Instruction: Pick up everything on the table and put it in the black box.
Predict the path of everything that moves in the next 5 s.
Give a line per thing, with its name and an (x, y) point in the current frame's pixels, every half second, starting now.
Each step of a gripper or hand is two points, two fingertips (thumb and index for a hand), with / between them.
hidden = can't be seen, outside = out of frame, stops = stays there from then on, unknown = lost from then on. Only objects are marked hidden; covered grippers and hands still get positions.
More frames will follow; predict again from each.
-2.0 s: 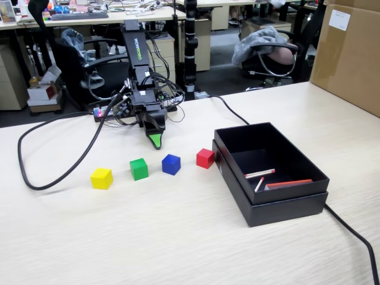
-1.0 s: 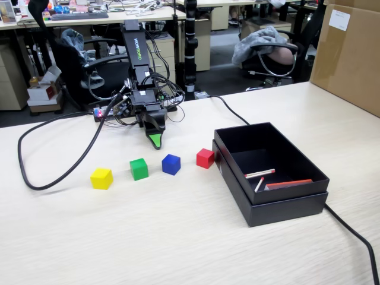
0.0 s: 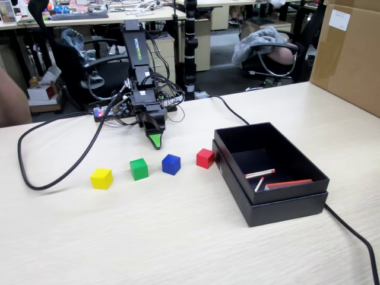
yellow cube: (102, 179) (102, 179) (102, 179) (102, 179) (102, 179) (102, 179) (114, 168) (126, 156) (194, 121) (242, 134) (241, 158)
robot gripper: (159, 148)/(161, 132) (158, 148)/(161, 133) (154, 144)/(157, 132) (140, 123)/(139, 123) (95, 148)/(83, 160) (102, 171)/(91, 186) (114, 164)/(106, 176) (127, 157)/(121, 166) (186, 129)/(197, 130) (235, 140)/(249, 141) (224, 146)/(237, 146)

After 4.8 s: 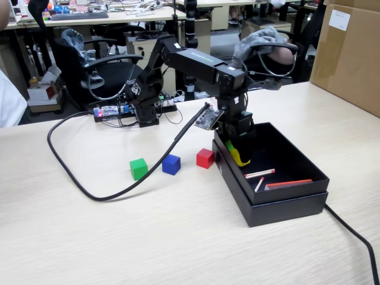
green cube: (139, 169) (139, 169) (139, 169) (139, 169) (139, 163) (138, 154) (212, 111) (250, 129) (256, 145) (256, 157) (256, 157)
robot gripper: (234, 159)/(245, 163) (209, 125)/(223, 122) (160, 130)/(164, 137) (143, 153)/(144, 165) (140, 160)/(138, 171) (138, 155)/(135, 164) (205, 117)/(216, 118) (243, 134)/(257, 133) (238, 132)/(255, 133) (224, 122)/(246, 125) (193, 135)/(205, 142)

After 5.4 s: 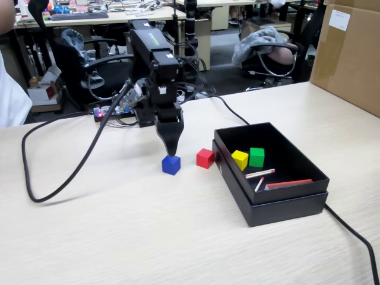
blue cube: (171, 164) (171, 164) (171, 166) (188, 163) (216, 156) (243, 150) (251, 155) (247, 166) stops
robot gripper: (167, 145)/(172, 156) (167, 162)/(175, 177) (169, 165)/(175, 179) (185, 164)/(192, 174) (211, 159)/(221, 164) (237, 154)/(250, 154) (236, 142)/(253, 140) (218, 125)/(239, 123) (192, 140)/(210, 149) (192, 150)/(206, 164) (195, 158)/(206, 172)

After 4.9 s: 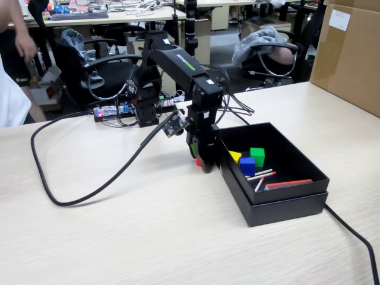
red cube: (205, 159) (205, 158) (208, 122) (224, 133) (239, 143) (248, 149) stops
robot gripper: (195, 158)/(207, 173) (195, 159)/(202, 170) (197, 128)/(204, 132) (206, 129)/(219, 132) (216, 129)/(233, 131) (212, 134)/(228, 132) (188, 142)/(196, 135) (164, 151)/(163, 138) (164, 151)/(163, 135) stops
passer-by's hand: (21, 55)/(27, 62) (88, 54)/(93, 59) (188, 32)/(194, 37) (231, 51)/(237, 56) (275, 71)/(280, 76) (302, 83)/(306, 87) outside outside outside outside outside

